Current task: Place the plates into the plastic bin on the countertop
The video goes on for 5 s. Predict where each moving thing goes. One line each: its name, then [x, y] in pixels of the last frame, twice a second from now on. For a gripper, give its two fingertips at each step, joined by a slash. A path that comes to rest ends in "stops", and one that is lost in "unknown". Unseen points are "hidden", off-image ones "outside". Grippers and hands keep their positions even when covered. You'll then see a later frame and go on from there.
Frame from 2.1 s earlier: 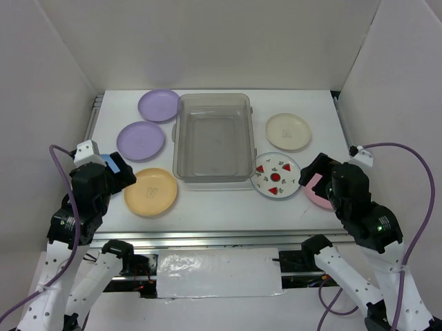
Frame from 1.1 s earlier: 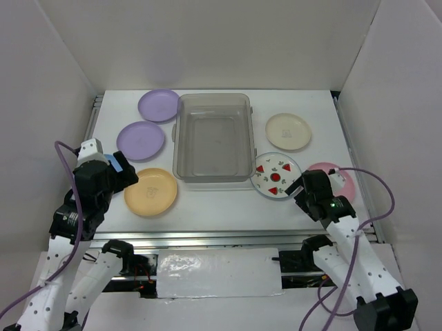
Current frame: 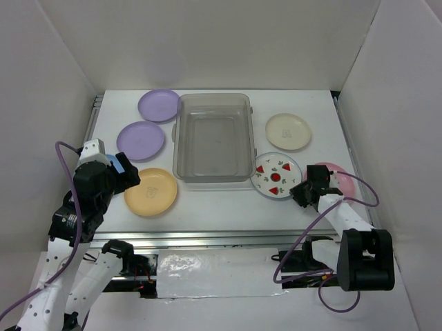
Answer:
white watermelon-pattern plate: [276, 175] [279, 174] [288, 171] [289, 149] [230, 133] [211, 133] stops
robot's left gripper: [111, 176]/[136, 168] [111, 176]/[136, 168] [111, 176]/[136, 168] [111, 176]/[136, 168] [111, 176]/[136, 167] [114, 174]/[139, 167] [115, 174]/[139, 167] [96, 185]/[120, 171] [86, 189]/[109, 172] [89, 186]/[112, 170] [89, 186]/[112, 170]
robot's right gripper: [292, 192]/[295, 197] [295, 193]/[296, 193] [310, 183]/[310, 184] [312, 161]/[312, 162] [249, 132]/[250, 133] [230, 133]/[231, 133] [214, 107]/[233, 117] [179, 171]/[203, 172] [169, 203]/[190, 207] [169, 194]/[178, 197] [179, 204]/[179, 204]

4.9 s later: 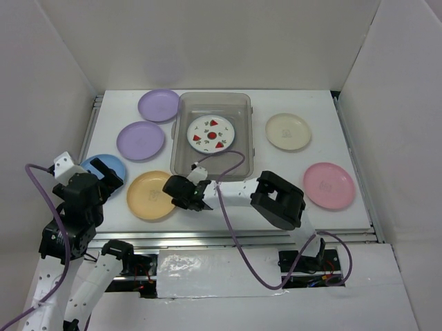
orange plate: [153, 195] [145, 188] [192, 132] [214, 117] [212, 126] [211, 131] stops
blue plate: [102, 175] [102, 175] [102, 175] [102, 175] [102, 175] [102, 175] [102, 175] [102, 175] [102, 175] [100, 177] [107, 128]
robot's left gripper: [89, 186]/[113, 170] [88, 187]/[111, 170] [92, 185]/[115, 169] [99, 181]/[123, 168] [101, 180]/[125, 168] [102, 183]/[124, 166] [94, 209]/[99, 185] [96, 216]/[99, 196] [94, 207]/[96, 190] [92, 196]/[92, 196] [76, 156]/[76, 156]
robot's right gripper: [177, 200]/[177, 200] [176, 189]/[176, 189] [232, 120]/[233, 121] [235, 122]/[235, 122] [231, 124]/[235, 126] [223, 113]/[243, 121] [221, 135]/[241, 134] [212, 160]/[228, 157] [218, 155]/[232, 152] [221, 152]/[236, 150] [240, 139]/[257, 141]

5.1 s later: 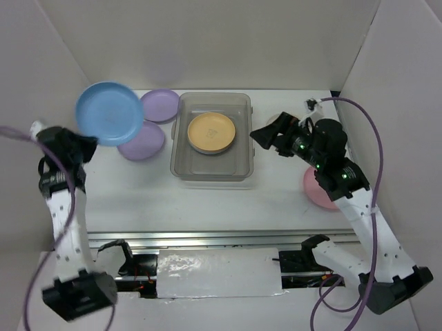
blue plate: [109, 114] [222, 106] [211, 123] [211, 130] stops
purple plate: [140, 141] [140, 141] [140, 141] [140, 141] [140, 141] [140, 141] [137, 132] [180, 73] [217, 118] [211, 128] [211, 128]
robot's left gripper: [96, 137]/[96, 137] [199, 109]/[199, 109] [186, 127]/[187, 127] [166, 115]/[187, 105] [105, 170]/[116, 151] [118, 164]/[127, 150] [113, 156]/[113, 156] [163, 84]/[163, 84] [193, 119]/[193, 119] [184, 121]/[199, 116] [128, 106]/[144, 91]
robot's right gripper: [252, 133]/[269, 139] [283, 132]/[299, 142] [278, 139]/[293, 148] [273, 141]/[289, 150] [263, 147]/[279, 154] [258, 151]/[274, 157] [258, 152]/[275, 157] [271, 149]/[287, 156] [278, 146]/[295, 154] [276, 148]/[292, 154] [274, 149]/[289, 156]

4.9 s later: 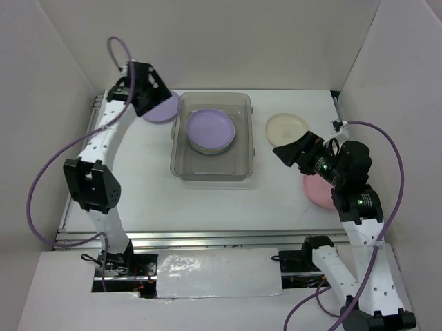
purple plate: [160, 105] [160, 105] [158, 108] [161, 99] [198, 104] [212, 116] [211, 126] stops
cream plate: [288, 132] [288, 132] [288, 132] [288, 132] [288, 132] [288, 132] [288, 132] [288, 132] [288, 132] [290, 129] [276, 111]
robot's left gripper: [147, 109]/[166, 97] [127, 123]/[139, 108] [140, 121]/[151, 111] [125, 124]/[125, 124] [173, 108]/[173, 108] [189, 118]/[190, 117] [176, 111]/[197, 104] [126, 157]/[150, 151] [116, 174]/[140, 166] stops
robot's right gripper: [275, 148]/[291, 155] [268, 152]/[282, 157] [267, 152]/[281, 156] [267, 151]/[282, 156] [274, 147]/[290, 156] [277, 147]/[293, 156] [286, 136]/[303, 150] [306, 115]/[322, 131] [306, 129]/[319, 142] [306, 143]/[306, 144] [295, 103]/[295, 103]

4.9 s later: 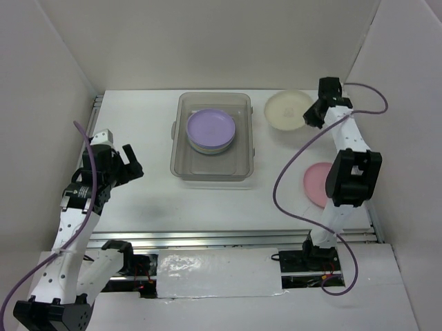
cream plate: [289, 110] [237, 113] [214, 123] [212, 126] stops
pink plate: [329, 185] [329, 185] [329, 185] [329, 185] [329, 185] [329, 185] [329, 185] [326, 181] [318, 158] [261, 115] [223, 113]
robot's left gripper: [116, 174]/[140, 166] [115, 173]/[139, 165] [116, 174]/[140, 165] [116, 173]/[140, 165] [118, 173]/[141, 165] [124, 173]/[148, 167] [126, 174]/[150, 168] [126, 174]/[150, 168] [124, 173]/[148, 167] [112, 174]/[136, 165] [114, 175]/[139, 167]
robot's right gripper: [307, 123]/[307, 123] [249, 111]/[249, 111] [230, 120]/[242, 127] [258, 106]/[278, 119] [322, 176]/[335, 199] [323, 194]/[331, 217] [327, 193]/[332, 215] [326, 198]/[328, 209] [329, 192]/[329, 192] [284, 123]/[284, 123] [237, 130]/[237, 130]

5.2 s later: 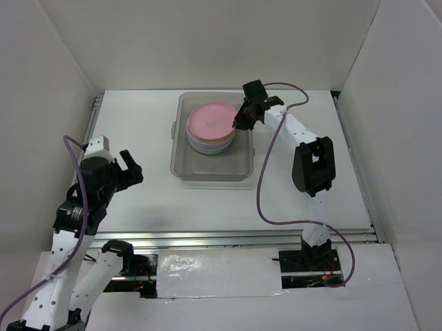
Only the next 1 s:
robot's left gripper: [116, 174]/[140, 167] [114, 174]/[139, 166] [98, 172]/[124, 161]
robot's right gripper: [233, 126]/[236, 127] [227, 119]/[248, 129] [286, 150]/[313, 157]

